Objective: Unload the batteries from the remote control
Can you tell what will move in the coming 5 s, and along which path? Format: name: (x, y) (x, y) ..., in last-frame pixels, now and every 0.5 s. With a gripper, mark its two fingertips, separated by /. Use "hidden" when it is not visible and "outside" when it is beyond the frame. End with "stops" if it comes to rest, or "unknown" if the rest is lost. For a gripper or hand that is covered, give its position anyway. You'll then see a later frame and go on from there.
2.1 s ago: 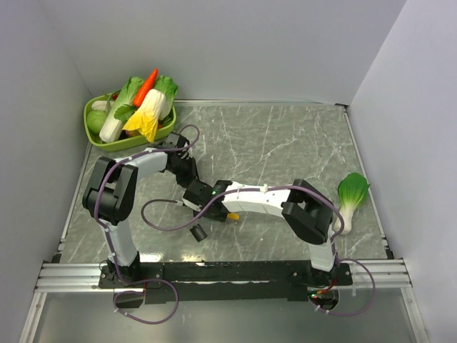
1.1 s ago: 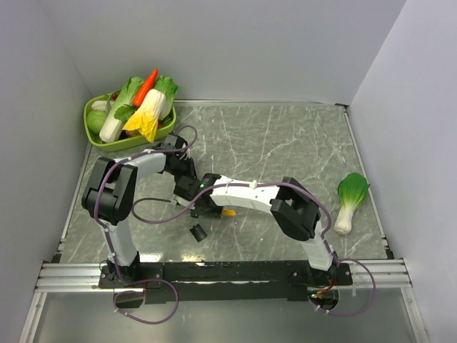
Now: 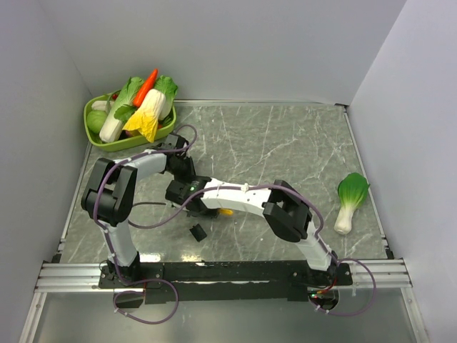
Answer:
black remote control: (192, 197) (194, 198) (196, 196) (192, 181) (188, 183) (186, 177) stops
yellow-handled screwdriver: (215, 209) (220, 215) hidden (221, 215) (218, 214) (206, 213) (205, 210) (205, 215) (204, 207) (202, 204) (201, 205)
robot's left gripper: (198, 188)/(200, 187) (199, 189)/(201, 189) (201, 190)/(203, 189) (195, 176)/(198, 175) (184, 168)/(186, 168) (179, 162)/(181, 162) stops
robot's right gripper: (217, 213)/(217, 209) (220, 215)/(221, 212) (217, 214)/(218, 210) (219, 214)/(221, 210) (217, 216)/(219, 213) (202, 213)/(204, 211) (200, 208)/(202, 207) (204, 217)/(207, 216) (201, 207)/(203, 206) (198, 205)/(201, 205) (196, 205)/(198, 204)

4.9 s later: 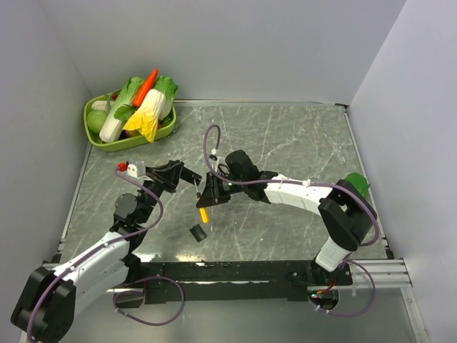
black remote control: (184, 173) (183, 178) (185, 182) (191, 184) (197, 185) (199, 187) (199, 188) (199, 188) (196, 182) (195, 179) (194, 186)
yellow-handled screwdriver: (201, 204) (200, 206) (201, 207) (209, 208) (216, 209) (219, 210) (219, 212) (219, 210) (228, 205) (239, 199) (246, 199)
robot's left gripper: (180, 161)/(182, 162) (176, 167)/(178, 168) (181, 176)/(183, 176) (191, 182)/(193, 182) (195, 182)/(196, 182) (196, 183)/(198, 183) (196, 184)/(198, 184) (195, 184)/(197, 183) (192, 179)/(194, 179) (188, 176)/(192, 174) (180, 188)/(189, 183)
robot's right gripper: (197, 205)/(200, 205) (195, 204)/(197, 204) (198, 210)/(200, 210) (209, 208)/(211, 209) (214, 209)/(216, 209) (215, 212)/(217, 212) (216, 213)/(218, 213) (216, 211)/(218, 212) (220, 210)/(222, 210) (237, 200)/(240, 199) (243, 200)/(247, 200)

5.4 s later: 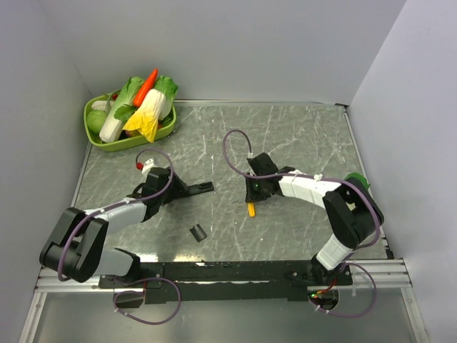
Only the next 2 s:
robot's left gripper: (172, 193)/(185, 184) (167, 182)/(185, 170) (167, 156)/(188, 152) (176, 160)/(194, 166) (173, 159)/(191, 169)
robot's right gripper: (248, 201)/(251, 200) (248, 200)/(254, 199) (244, 192)/(261, 189) (264, 188)/(285, 182) (268, 186)/(289, 182)

